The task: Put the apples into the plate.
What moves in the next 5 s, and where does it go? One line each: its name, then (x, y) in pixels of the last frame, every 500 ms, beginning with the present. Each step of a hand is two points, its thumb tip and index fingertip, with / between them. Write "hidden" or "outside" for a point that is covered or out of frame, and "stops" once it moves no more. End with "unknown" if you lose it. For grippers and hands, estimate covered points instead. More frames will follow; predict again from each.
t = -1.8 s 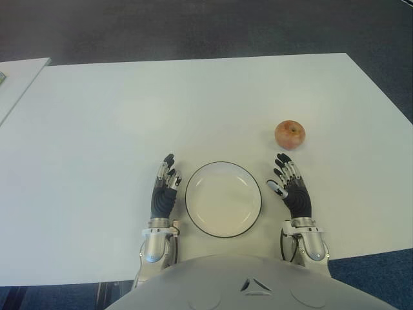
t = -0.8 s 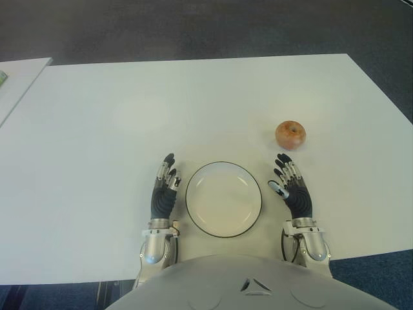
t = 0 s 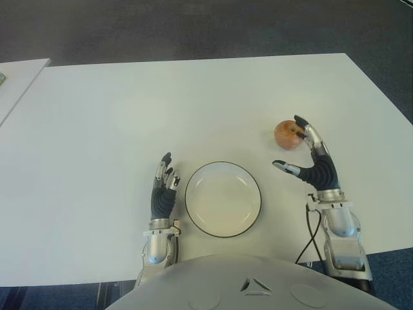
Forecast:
right robot hand: (273, 163)/(295, 116) (278, 150)/(288, 96) (273, 135)/(282, 93) (274, 123)/(285, 88) (273, 124)/(285, 91) (271, 128)/(282, 96) (271, 132)/(281, 101) (268, 135)/(279, 105) stops

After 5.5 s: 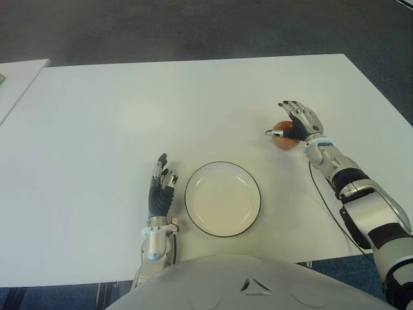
right robot hand: (265, 133)/(278, 104) (265, 133)/(278, 104) (265, 134)/(278, 104) (265, 136)/(278, 106) (265, 139)/(277, 108) (265, 140)/(276, 110) (265, 140)/(276, 113) (265, 140)/(278, 120) (265, 139)/(280, 123) stops

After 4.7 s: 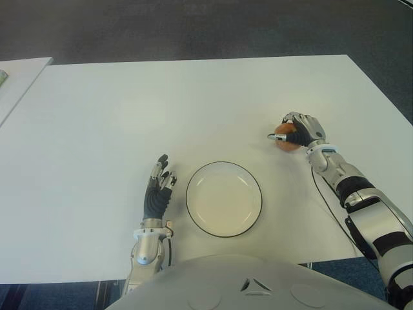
red apple: (288, 138) (289, 138) (290, 138) (290, 138) (290, 135) (291, 126) (281, 130) (269, 134) (255, 140) (241, 146) (237, 155)
right robot hand: (268, 136)/(283, 123) (269, 137)/(283, 123) (269, 137)/(284, 123) (269, 140)/(283, 125) (270, 138)/(282, 121) (270, 130)/(283, 112) (261, 136)/(272, 115) (251, 143)/(261, 117) (237, 152)/(245, 123) (224, 162)/(229, 130) (221, 174)/(223, 139)

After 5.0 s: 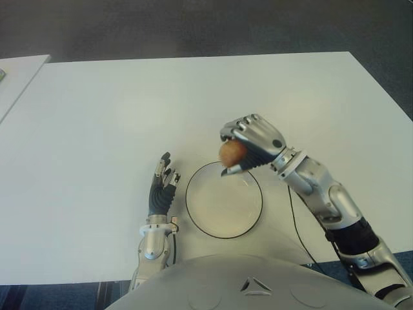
red apple: (237, 155) (225, 183) (224, 187) (227, 193) (230, 200) (234, 206) (230, 216) (220, 217) (217, 214) (221, 218) (223, 219)
left robot hand: (178, 170)/(168, 152) (176, 170)/(167, 150) (176, 169)/(166, 149) (176, 169)/(166, 149) (176, 169)/(166, 149) (176, 169)/(166, 149) (175, 169)/(166, 148) (175, 170)/(165, 149) (173, 171)/(163, 151) (174, 172)/(165, 154) (168, 180)/(160, 159)
right robot hand: (221, 174)/(223, 139) (214, 205)/(207, 168) (215, 210)/(205, 172) (216, 214)/(200, 173) (217, 219)/(196, 173) (218, 223)/(191, 174) (218, 223)/(191, 173) (219, 221)/(193, 172) (228, 160)/(221, 122) (270, 141)/(263, 127) (286, 145)/(277, 134)

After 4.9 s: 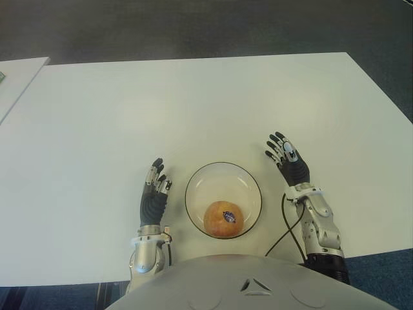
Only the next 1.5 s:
right robot hand: (286, 143)/(276, 132) (287, 154)/(279, 140) (284, 160)/(280, 142) (281, 165)/(280, 144)

